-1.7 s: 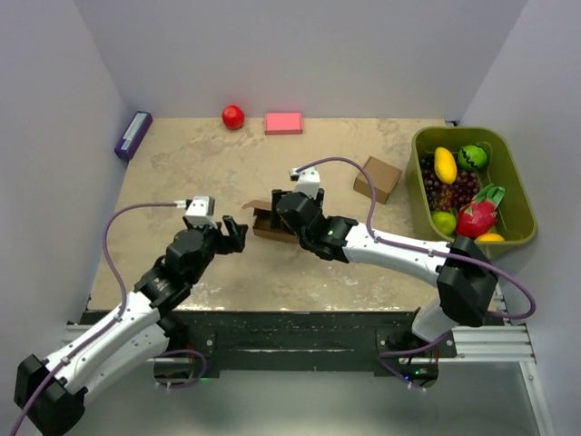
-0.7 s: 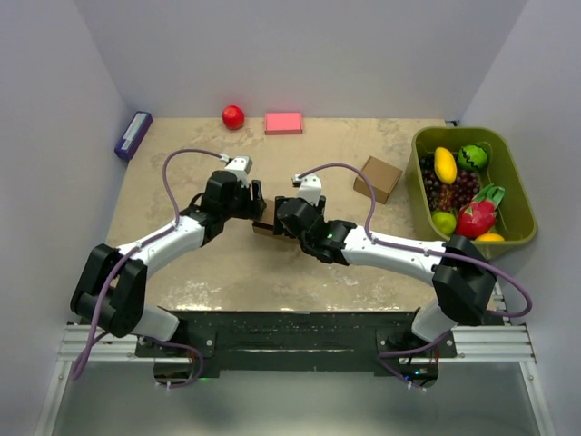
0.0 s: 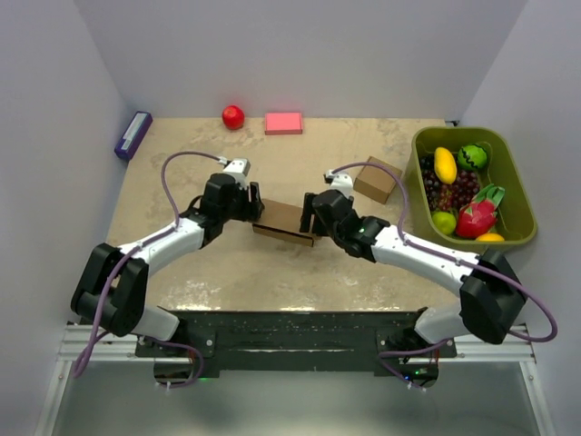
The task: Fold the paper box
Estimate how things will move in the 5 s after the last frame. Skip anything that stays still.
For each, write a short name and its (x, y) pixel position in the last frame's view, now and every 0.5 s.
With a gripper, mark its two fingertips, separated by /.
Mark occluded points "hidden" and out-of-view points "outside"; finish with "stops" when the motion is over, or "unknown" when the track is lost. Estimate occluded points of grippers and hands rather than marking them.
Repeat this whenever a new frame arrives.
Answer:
robot's left gripper: (245, 204)/(263, 206) (240, 217)/(258, 219) (243, 215)/(260, 217) (242, 214)/(261, 217) (243, 192)/(265, 196) (239, 202)/(260, 204) (245, 215)/(264, 215) (247, 220)/(266, 220) (246, 219)/(265, 219) (244, 219)/(264, 219) (241, 223)/(261, 222)
robot's right gripper: (303, 218)/(327, 219) (306, 237)/(330, 238) (309, 231)/(332, 233) (310, 233)/(333, 235) (313, 219)/(328, 223) (320, 222)/(324, 223) (322, 219)/(323, 220) (322, 224)/(333, 227) (314, 229)/(329, 234) (315, 228)/(316, 228) (317, 228)/(318, 228)

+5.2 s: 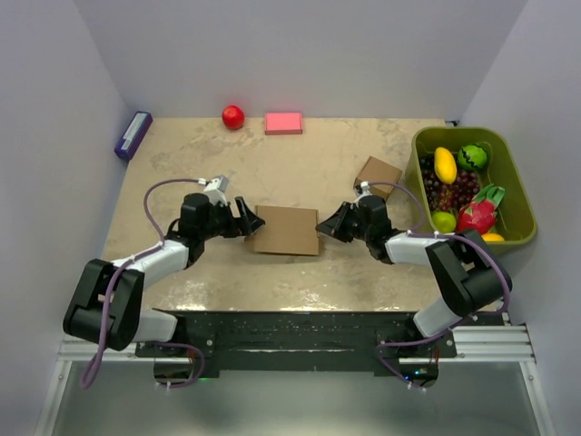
brown cardboard box with flaps: (286, 230) (287, 230) (290, 234) (293, 238) (292, 239) (288, 239) (286, 242) (286, 241) (286, 239) (288, 234) (291, 226)
robot's left gripper: (244, 223)/(263, 221) (252, 224)/(269, 221) (263, 222)/(273, 219) (273, 223)/(282, 221) (272, 231)/(279, 227) (266, 232)/(273, 227) (266, 236)/(273, 230) (265, 234)/(272, 229) (250, 224)/(262, 217) (206, 196)/(226, 192) (203, 195)/(225, 195)
robot's right gripper: (319, 228)/(319, 228) (320, 228)/(321, 228) (322, 227)/(322, 227) (313, 233)/(333, 232) (282, 255)/(307, 236) (274, 272)/(298, 252) (288, 267)/(310, 251) (295, 260)/(307, 250) (292, 259)/(304, 247) (297, 247)/(309, 235) (295, 238)/(306, 226)

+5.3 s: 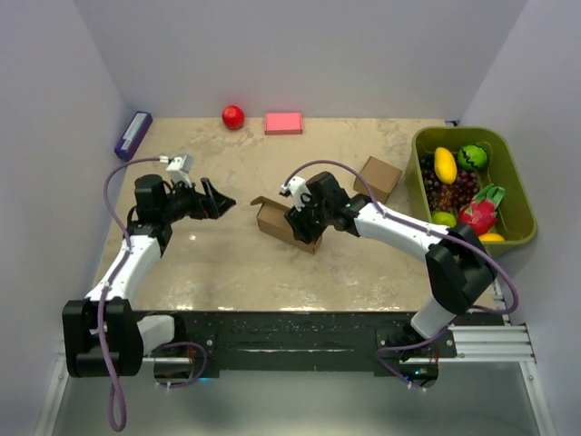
robot's left gripper: (213, 199)/(234, 201) (228, 198)/(249, 206) (236, 195)/(258, 204) (243, 197)/(263, 206) (253, 201)/(258, 203) (262, 204)/(262, 204) stops
robot's right gripper: (296, 237)/(306, 225) (292, 236)/(309, 216) (307, 208)/(331, 201) (310, 236)/(333, 233) (323, 233)/(326, 233) (322, 231)/(322, 231) (319, 231)/(319, 231) (321, 232)/(321, 232) (323, 235)/(323, 235) (323, 240)/(323, 240) (320, 229)/(335, 228)

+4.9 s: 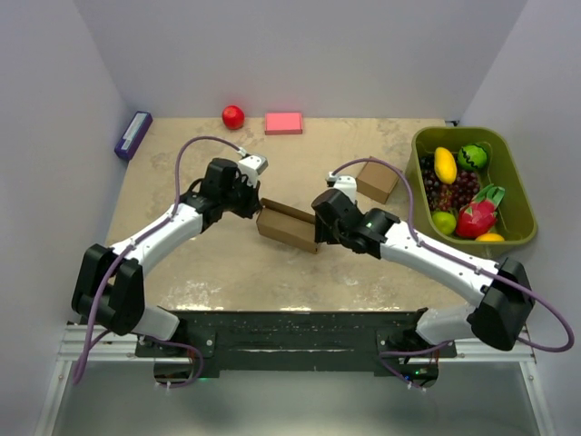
robot's right gripper: (319, 231)/(337, 230) (322, 230)/(331, 229) (323, 230)/(323, 230) (320, 231)/(320, 231) (318, 228)/(318, 228) (317, 228)/(317, 228) (316, 228)/(317, 228) (315, 230)/(315, 230) (314, 235)/(314, 235) (311, 238)/(317, 238) (307, 241)/(324, 241)

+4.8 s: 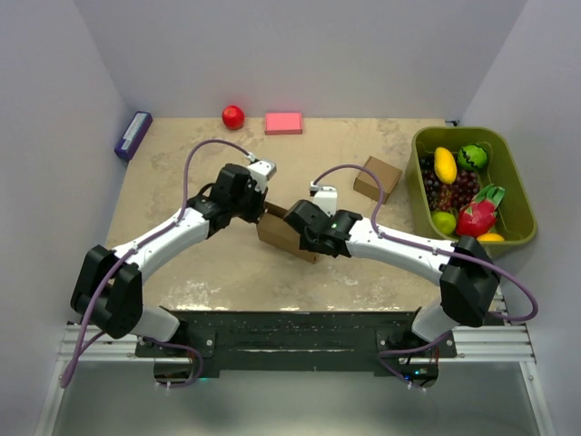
robot's left gripper: (264, 211)/(264, 211) (267, 213)/(267, 213) (267, 213)/(267, 213) (268, 213)/(268, 213) (268, 214)/(268, 214) (268, 214)/(268, 214) (268, 214)/(268, 214) (267, 215)/(268, 216) (266, 220)/(266, 220) (264, 224)/(264, 224) (262, 228)/(266, 229)
robot's right gripper: (308, 240)/(321, 241) (310, 241)/(327, 242) (318, 236)/(333, 237) (324, 238)/(329, 238) (328, 240)/(328, 240) (327, 240)/(327, 240) (326, 244)/(326, 244) stops

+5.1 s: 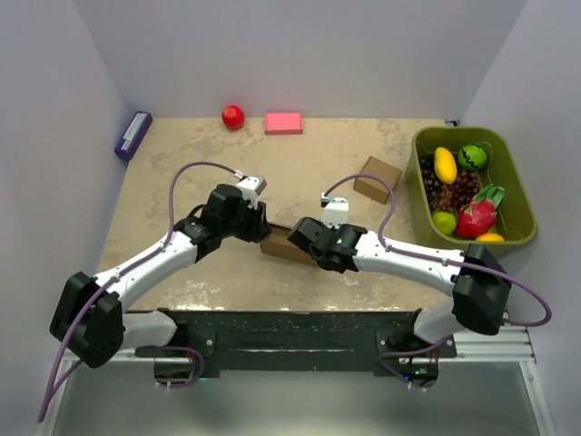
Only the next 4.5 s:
robot's left gripper: (261, 227)/(270, 231) (259, 211)/(271, 214) (260, 221)/(269, 224) (260, 223)/(269, 225) (260, 223)/(269, 225) (260, 223)/(268, 225) (258, 228)/(267, 230) (252, 229)/(269, 232) (251, 232)/(264, 234) (255, 233)/(262, 234)
robot's right gripper: (327, 247)/(327, 247) (326, 247)/(326, 247) (327, 247)/(327, 247) (319, 248)/(341, 248) (313, 238)/(340, 241) (319, 237)/(338, 240) (318, 245)/(329, 248) (320, 245)/(336, 248) stops

